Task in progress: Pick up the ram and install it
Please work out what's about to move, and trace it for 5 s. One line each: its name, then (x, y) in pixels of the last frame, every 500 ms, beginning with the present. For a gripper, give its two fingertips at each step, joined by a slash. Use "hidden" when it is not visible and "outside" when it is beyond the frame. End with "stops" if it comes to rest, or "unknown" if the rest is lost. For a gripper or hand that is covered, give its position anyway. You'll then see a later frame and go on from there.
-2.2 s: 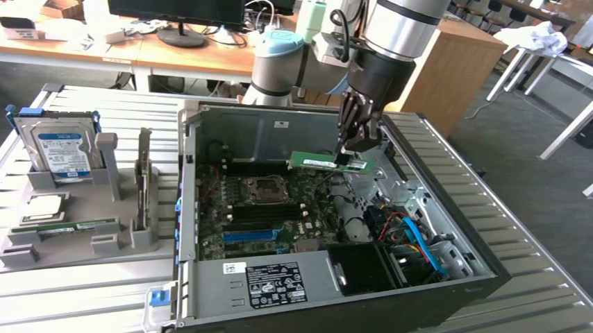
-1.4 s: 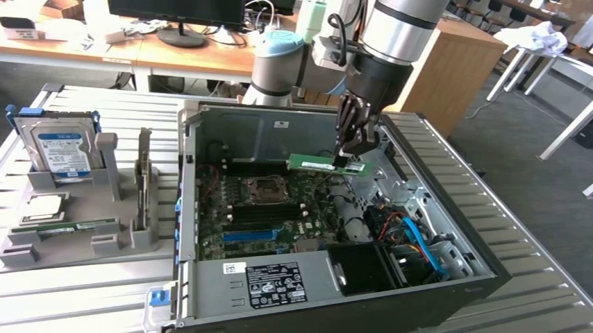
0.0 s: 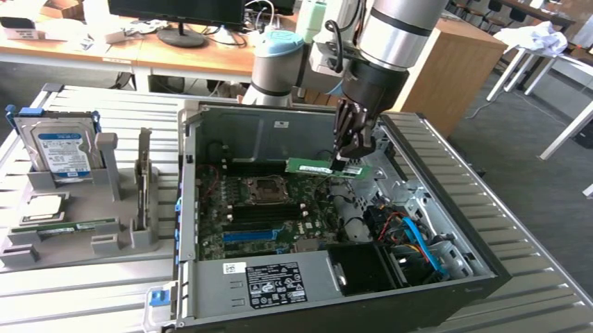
green RAM stick: (327, 169) (327, 170) (326, 171) (325, 172) (324, 173) (324, 174) (323, 176) (322, 177) (321, 179) stops
gripper: (335, 168)/(335, 169) (334, 169)/(335, 170) (334, 170)/(334, 172) (333, 172)/(334, 173) (333, 173)/(333, 174) (332, 174)/(332, 175) (331, 176)/(331, 177) (330, 177)/(330, 178) (328, 179)/(328, 180) stops

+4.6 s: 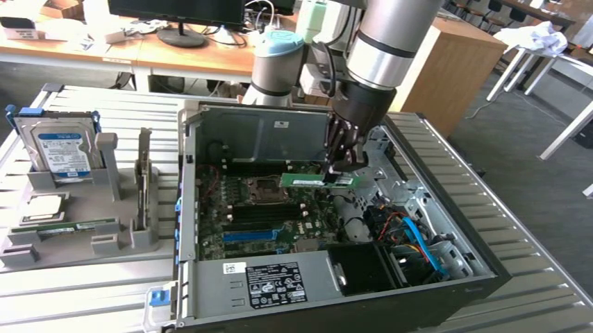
green RAM stick: (320, 181) (319, 182) (317, 184) (316, 185) (316, 186) (315, 187) (314, 188) (313, 189) stops
gripper: (327, 180)/(328, 181) (326, 182)/(327, 183) (325, 183)/(326, 184) (324, 184)/(324, 185) (323, 185)/(323, 186) (322, 186)/(322, 187) (321, 187)/(321, 189) (320, 189)/(320, 190) stops

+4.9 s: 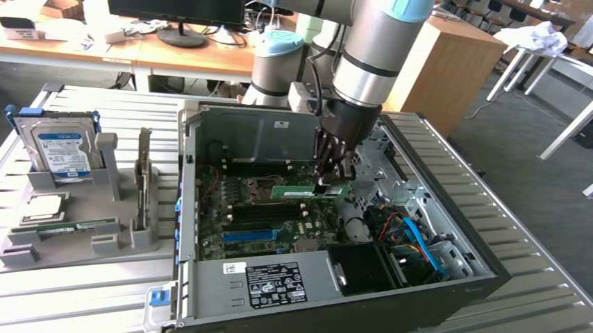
green RAM stick: (310, 191) (309, 193) (308, 194) (307, 194) (306, 196) (305, 197) (304, 198) (303, 198) stops
gripper: (317, 191)/(318, 193) (316, 192)/(317, 194) (315, 193)/(315, 195) (314, 194)/(314, 195) (313, 195)/(313, 196) (312, 196)/(312, 197) (311, 197)/(311, 198) (310, 198)/(310, 199) stops

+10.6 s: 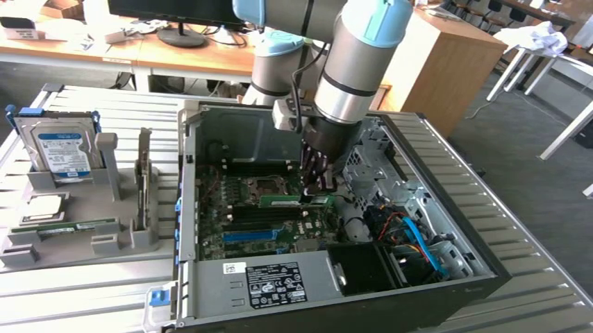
green RAM stick: (297, 201) (297, 201) (296, 202) (296, 203) (293, 204) (291, 205) (289, 205) (286, 206) stops
gripper: (304, 201)/(304, 202) (303, 201)/(304, 202) (303, 202)/(304, 203) (302, 203)/(303, 204) (300, 203)/(301, 204) (297, 204)/(297, 205) (295, 205)/(295, 206) (292, 206)/(292, 207) stops

